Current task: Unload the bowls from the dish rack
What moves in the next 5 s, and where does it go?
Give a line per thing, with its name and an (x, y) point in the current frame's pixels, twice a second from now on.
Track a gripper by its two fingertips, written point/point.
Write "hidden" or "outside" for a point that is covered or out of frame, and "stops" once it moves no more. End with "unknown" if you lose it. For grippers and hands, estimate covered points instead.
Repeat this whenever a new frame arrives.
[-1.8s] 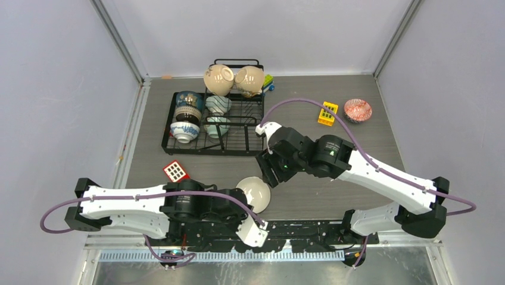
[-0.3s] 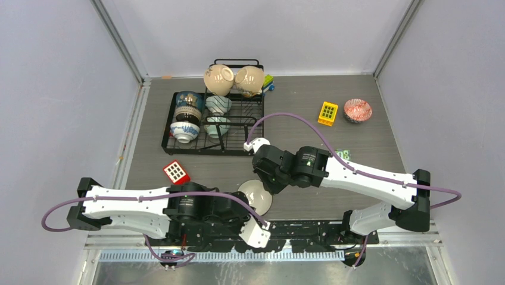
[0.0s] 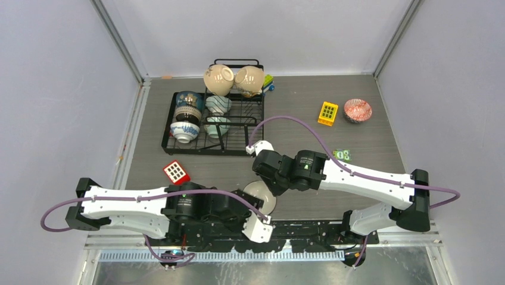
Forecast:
dark teal bowl with white interior: (258, 198) (275, 191) (276, 185) (273, 184) (271, 185) (271, 186) (270, 187) (268, 187) (266, 187) (269, 187) (297, 158)
robot's left gripper: (255, 201)/(249, 222) (248, 185)/(255, 214) (247, 182)/(268, 186) (252, 184)/(260, 183) (254, 185)/(256, 185) (255, 187)/(255, 187) (254, 187)/(255, 187) (249, 189)/(250, 189) (250, 188)/(251, 188) (248, 187)/(269, 182) (239, 174)/(262, 179)
robot's right gripper: (271, 187)/(273, 186) (290, 182)/(292, 181) (292, 179)/(294, 179) (287, 179)/(290, 179) (286, 181)/(288, 180) (280, 180)/(291, 178) (280, 181)/(291, 179) (279, 180)/(289, 178) (281, 180)/(282, 179) (283, 180)/(284, 180) (311, 162)/(312, 162)

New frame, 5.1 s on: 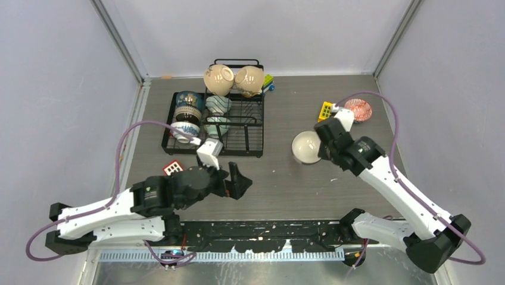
dark teal bowl with white interior: (307, 147) (305, 113) (304, 97) (302, 95) (303, 96) (303, 96) (304, 96) hidden hidden (304, 96) (304, 96)
robot's left gripper: (230, 173)/(252, 180) (209, 177)/(230, 184) (203, 180)/(223, 184) (196, 180)/(218, 183) (191, 178)/(213, 180) (190, 171)/(214, 175) (196, 140)/(224, 145) (211, 121)/(235, 120) (216, 133)/(234, 132) (213, 138)/(231, 137) (213, 140)/(231, 138)
robot's right gripper: (324, 149)/(325, 150) (324, 116)/(324, 116) (313, 98)/(314, 98) (315, 101)/(316, 101) (313, 100)/(318, 103) (311, 83)/(324, 90) (294, 71)/(317, 80) (283, 101)/(300, 109) (269, 73)/(275, 85) (268, 67)/(273, 79) (261, 69)/(266, 79)

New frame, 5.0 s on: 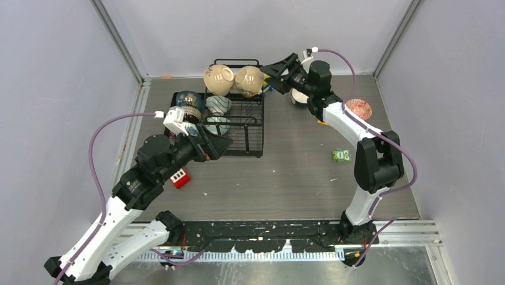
beige bowl with white interior: (249, 80) (249, 80) (249, 80) (248, 80) (247, 81) (245, 83) (245, 82) (249, 76) (249, 75) (246, 77) (261, 94)
robot's left gripper: (213, 140)/(231, 139) (213, 140)/(232, 139) (213, 141)/(232, 139) (213, 141)/(232, 140) (213, 141)/(232, 140) (213, 141)/(231, 140) (212, 142)/(231, 141) (211, 143)/(230, 141) (209, 141)/(228, 140) (205, 138)/(225, 138) (203, 127)/(223, 127)
robot's right gripper: (261, 69)/(265, 79) (258, 72)/(262, 81) (256, 74)/(258, 82) (252, 74)/(253, 80) (250, 77)/(251, 80) (248, 78)/(248, 79) (249, 75)/(249, 76) (253, 68)/(253, 69) (253, 69)/(252, 70) (248, 71)/(248, 72) (254, 89)/(255, 89)

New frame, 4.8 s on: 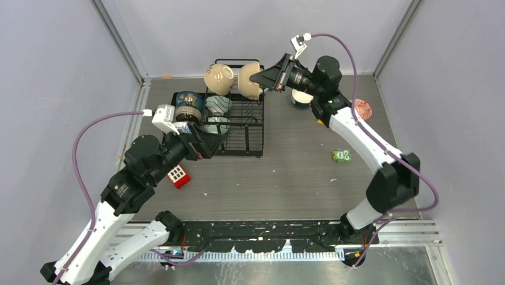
beige bowl with white interior: (250, 80) (282, 121) (290, 149) (270, 180) (268, 202) (269, 203) (268, 204) (266, 203) (257, 193) (243, 175) (234, 162)
robot's left gripper: (205, 135)/(225, 135) (204, 113)/(225, 117) (224, 119)/(245, 126) (235, 143)/(252, 164) (240, 156)/(254, 179) (247, 169)/(260, 196) (253, 173)/(265, 194) (257, 185)/(259, 188) (256, 184)/(256, 185) (230, 160)/(231, 160) (217, 161)/(218, 161)
robot's right gripper: (250, 78)/(251, 78) (277, 131)/(279, 130) (282, 168)/(283, 166) (269, 200)/(269, 197) (273, 219)/(272, 216) (275, 219)/(274, 217) (273, 220)/(272, 217) (271, 220)/(270, 217) (268, 230)/(261, 202) (239, 202)/(256, 171) (263, 132)/(291, 127)

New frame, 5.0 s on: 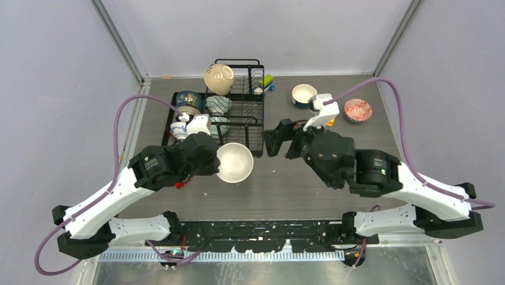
beige bowl with white interior: (234, 162) (232, 165) (231, 168) (231, 169) (231, 171) (237, 170) (299, 135) (339, 120) (352, 129) (365, 137) (366, 137)
robot's left gripper: (217, 162)/(218, 162) (216, 171)/(217, 171) (214, 173)/(215, 173) (212, 174)/(213, 174) (212, 175)/(213, 175) (207, 173)/(230, 165) (201, 166)/(222, 164) (208, 171)/(230, 174) (207, 179)/(228, 180) (208, 182)/(229, 183) (208, 183)/(229, 183)
robot's right gripper: (262, 132)/(289, 127) (250, 157)/(268, 153) (245, 162)/(258, 158) (243, 164)/(250, 161) (244, 163)/(245, 163) (251, 165)/(252, 165) (325, 113)/(326, 113) (369, 141)/(370, 141) (378, 147)/(378, 148) stops

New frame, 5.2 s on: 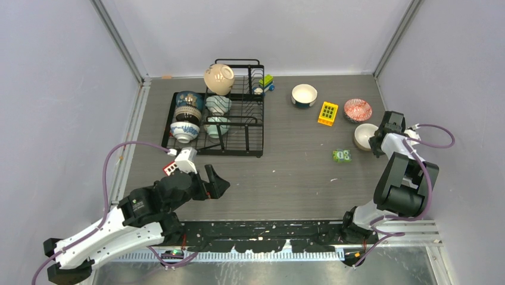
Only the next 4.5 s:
robot's left gripper: (209, 183)/(229, 183) (208, 184)/(229, 183) (208, 183)/(230, 183) (199, 159)/(225, 162) (201, 125)/(229, 128) (198, 92)/(217, 82) (191, 84)/(196, 69) (198, 78)/(200, 69) (205, 80)/(206, 72) (208, 77)/(207, 70)
robot's right gripper: (374, 149)/(375, 151) (372, 145)/(375, 154) (381, 109)/(389, 129) (323, 66)/(341, 81) (296, 116)/(315, 124) (289, 121)/(306, 127) (285, 136)/(298, 139) stops

